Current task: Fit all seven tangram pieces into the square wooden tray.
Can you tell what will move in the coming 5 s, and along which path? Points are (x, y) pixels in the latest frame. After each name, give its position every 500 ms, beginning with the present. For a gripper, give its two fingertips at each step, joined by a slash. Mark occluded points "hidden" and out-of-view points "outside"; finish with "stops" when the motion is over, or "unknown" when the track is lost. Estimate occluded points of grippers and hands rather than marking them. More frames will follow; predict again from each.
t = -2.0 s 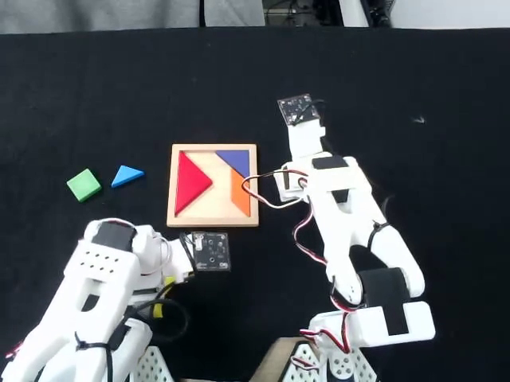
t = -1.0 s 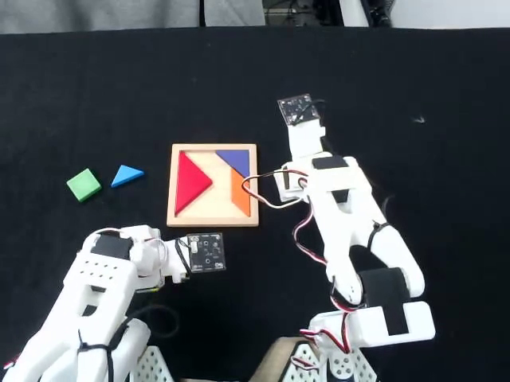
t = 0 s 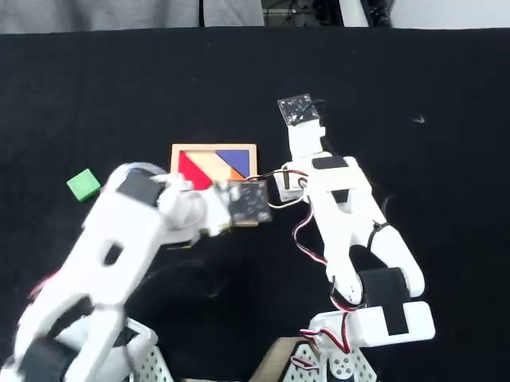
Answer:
large yellow triangle: (196, 231) (222, 214) (229, 208) (226, 207) (218, 207) (219, 206) (220, 205) (213, 205) stops
left gripper: (190, 243)/(194, 224) (216, 223)/(218, 205) (224, 217)/(225, 198) (222, 215)/(223, 197) (214, 216)/(215, 198) (215, 216)/(217, 197) (217, 216)/(218, 197) (210, 217)/(212, 197) (214, 216)/(216, 196) (212, 214)/(213, 193) (210, 212)/(210, 190)
right gripper: (304, 191)/(319, 188) (306, 191)/(320, 188) (311, 191)/(326, 187) (311, 189)/(325, 186) (306, 187)/(320, 184) (330, 180)/(344, 180) (354, 174)/(368, 176) stops

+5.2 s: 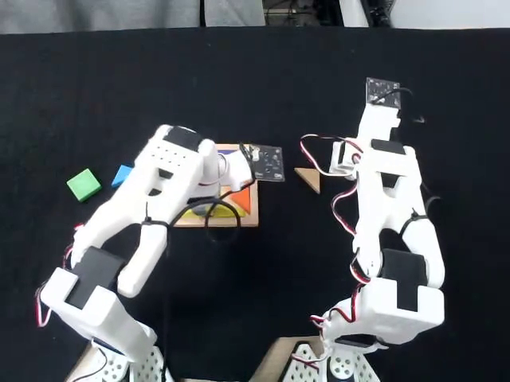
left gripper: (210, 212)/(209, 189) (206, 208)/(204, 187) (203, 204)/(200, 185) (191, 199)/(185, 183) (140, 191)/(128, 183) (101, 194)/(85, 193) (107, 235)/(91, 233) (107, 238)/(91, 237) stops
right gripper: (354, 174)/(368, 176) (354, 174)/(368, 176) (354, 174)/(368, 176) (354, 174)/(368, 176) (354, 174)/(368, 176) (352, 175)/(367, 177) (340, 178)/(357, 179) (313, 172)/(334, 170) (304, 166)/(328, 164) (295, 178)/(320, 173) (308, 190)/(332, 185)

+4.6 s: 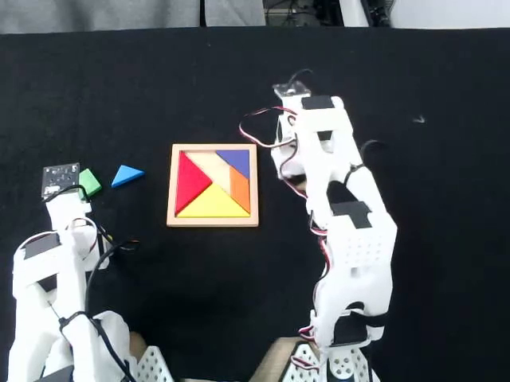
small tan triangle: (309, 182) (309, 183) (308, 184) (306, 182) (305, 181) (305, 182) (305, 182) (304, 181) (304, 181) (299, 175) (255, 175)
right gripper: (293, 181)/(318, 175) (311, 192)/(335, 188) (324, 190)/(347, 187) (313, 174)/(335, 173) (303, 171)/(326, 169) (300, 180)/(323, 175) (295, 184)/(318, 179) (293, 181)/(315, 176) (295, 181)/(315, 176) (289, 175)/(309, 170) (245, 174)/(264, 172)

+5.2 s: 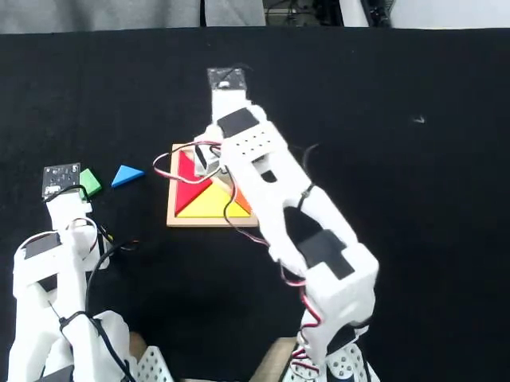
left gripper: (110, 239)/(94, 238) (110, 239)/(94, 238) (110, 239)/(94, 238) (110, 239)/(94, 238) (110, 239)/(94, 238) (110, 239)/(94, 238) (108, 207)/(89, 205) (105, 204)/(84, 195) (101, 202)/(79, 186) (97, 200)/(75, 177) (94, 197)/(73, 177)
right gripper: (218, 176)/(237, 176) (213, 167)/(233, 167) (208, 158)/(229, 158) (208, 158)/(229, 157) (213, 163)/(230, 162) (232, 137)/(250, 133) (290, 186)/(308, 183) (293, 195)/(310, 192) (295, 204)/(312, 200) (298, 213)/(314, 208) (298, 213)/(314, 208)

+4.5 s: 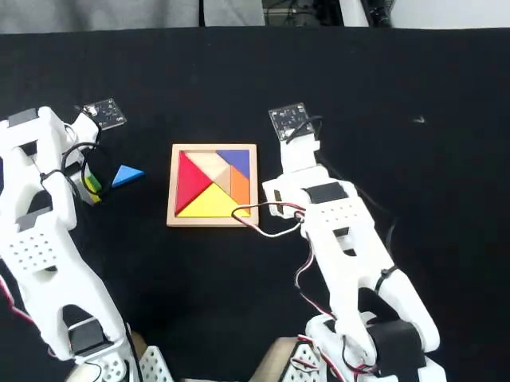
green square: (84, 185) (83, 188) (81, 190) (80, 193) (80, 191) (80, 189) (81, 190) (86, 192) (89, 193) (89, 193) (92, 198)
left gripper: (97, 200)/(75, 177) (94, 197)/(73, 177) (91, 194)/(70, 178) (88, 191)/(68, 178) (88, 196)/(68, 179) (88, 202)/(68, 179) (89, 203)/(72, 180) (92, 200)/(79, 180) (97, 202)/(85, 179) (96, 213)/(83, 182) (96, 215)/(85, 187)

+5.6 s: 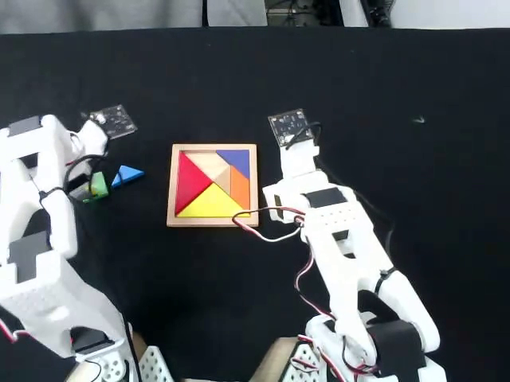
green square: (93, 187) (93, 187) (93, 187) (94, 186) (95, 188) (94, 186) (94, 184) (93, 179) (88, 172) (93, 178) (104, 192)
left gripper: (92, 195)/(83, 176) (96, 188)/(82, 169) (101, 206)/(87, 176) (100, 200)/(89, 174) (98, 194)/(88, 172) (99, 191)/(85, 170) (102, 198)/(87, 174) (101, 195)/(88, 171) (98, 178)/(83, 163) (93, 165)/(72, 161) (83, 177)/(64, 168)

